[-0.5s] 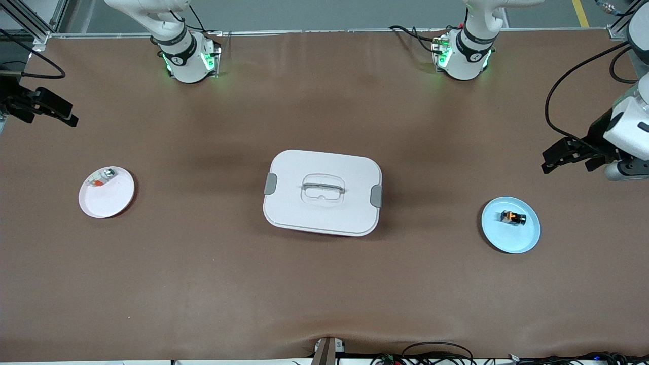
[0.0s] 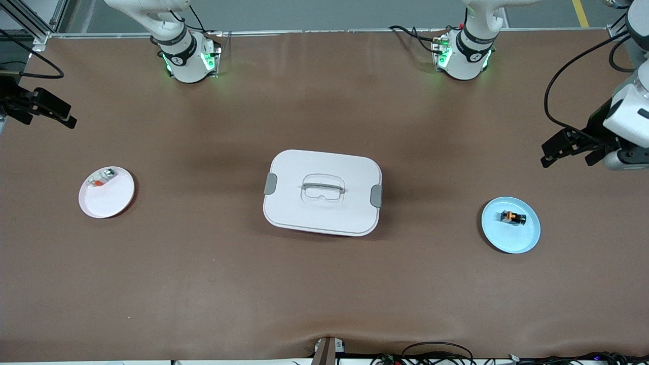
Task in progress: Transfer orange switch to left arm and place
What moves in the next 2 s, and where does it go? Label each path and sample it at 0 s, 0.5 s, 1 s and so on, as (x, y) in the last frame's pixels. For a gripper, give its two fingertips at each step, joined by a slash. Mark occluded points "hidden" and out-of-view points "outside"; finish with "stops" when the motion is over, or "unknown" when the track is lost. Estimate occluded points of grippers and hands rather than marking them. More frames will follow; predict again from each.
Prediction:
robot's left gripper: (545, 165)/(585, 163) (550, 147)/(592, 145) stops

